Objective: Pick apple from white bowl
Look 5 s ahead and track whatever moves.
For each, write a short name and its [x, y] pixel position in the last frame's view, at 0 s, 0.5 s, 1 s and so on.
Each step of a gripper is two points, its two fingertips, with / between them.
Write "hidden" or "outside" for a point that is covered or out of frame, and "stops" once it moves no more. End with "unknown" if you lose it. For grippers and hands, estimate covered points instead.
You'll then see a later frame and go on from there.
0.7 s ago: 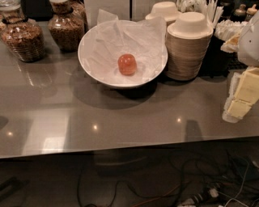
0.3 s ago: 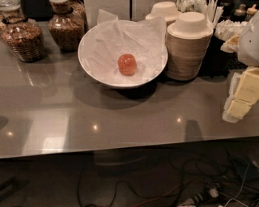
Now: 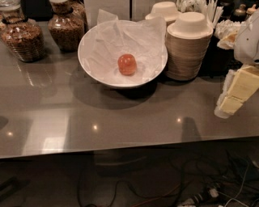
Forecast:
robot gripper: [221, 115]/[219, 45] [187, 100]/[199, 34] [164, 89]/[181, 27] [146, 79]/[164, 22] [128, 69]/[146, 17] [125, 69]/[142, 20] [119, 72]/[135, 30] [115, 76]/[131, 40] [115, 77]/[130, 44] [116, 76]/[130, 47] [119, 74]/[129, 52]

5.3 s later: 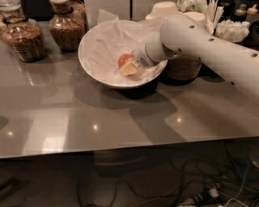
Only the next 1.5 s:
red apple: [127, 64] [127, 64] [125, 62] [123, 59]
robot gripper: [121, 72]/[128, 56] [121, 72]/[128, 56] [120, 70]/[127, 54] [118, 68]/[125, 51]

